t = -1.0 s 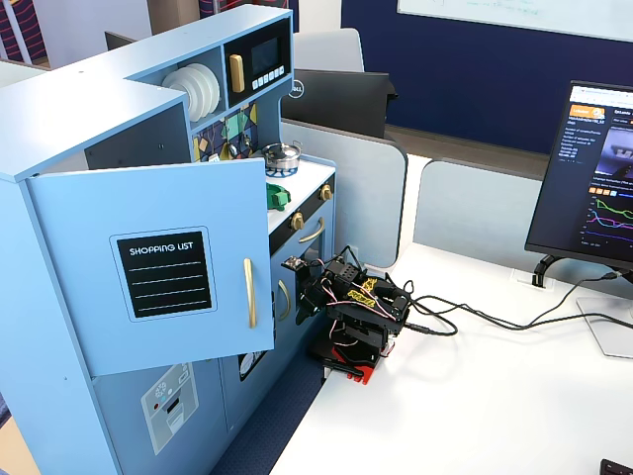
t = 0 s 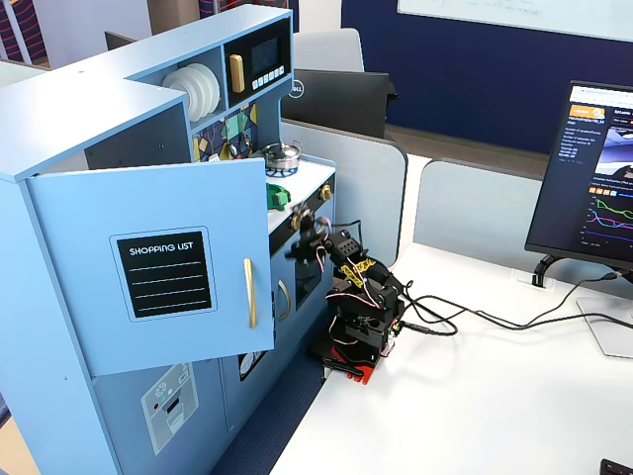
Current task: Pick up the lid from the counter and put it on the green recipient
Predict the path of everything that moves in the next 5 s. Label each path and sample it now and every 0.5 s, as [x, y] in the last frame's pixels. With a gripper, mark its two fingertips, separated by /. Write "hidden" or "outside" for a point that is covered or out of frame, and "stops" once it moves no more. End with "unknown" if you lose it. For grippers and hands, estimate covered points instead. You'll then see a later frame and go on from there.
green lid with handle: [264, 194] [264, 194] [264, 194] [264, 194] [264, 194] [264, 194] [264, 193] [259, 181] [250, 151] [230, 147] hidden
black robot gripper: [285, 257]/[288, 254] [278, 241]/[284, 238] [272, 226]/[280, 222] [265, 210]/[276, 206] [262, 207]/[278, 200] [262, 205]/[278, 197] [267, 202]/[276, 196] [267, 189]/[273, 184] [260, 160]/[267, 156] [242, 162]/[249, 158] [238, 174]/[245, 170]

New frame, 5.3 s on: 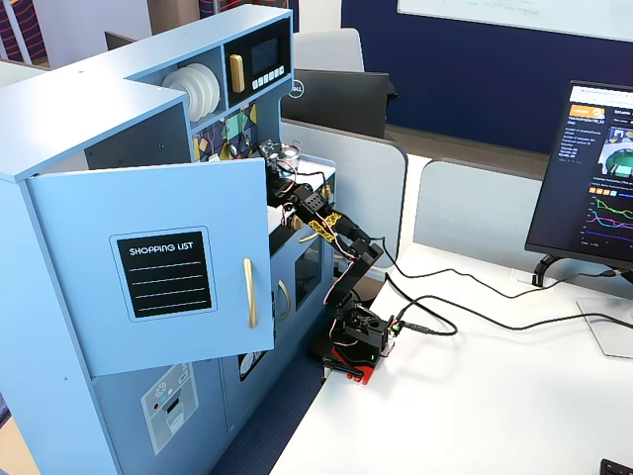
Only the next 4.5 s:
black robot gripper: [235, 182]/[242, 178] [234, 185]/[241, 181] [234, 188]/[241, 184] [234, 191]/[242, 187] [231, 194]/[243, 186] [235, 199]/[250, 189] [253, 230]/[267, 221] [278, 288]/[290, 289] [296, 317]/[300, 316] [299, 322]/[302, 320]

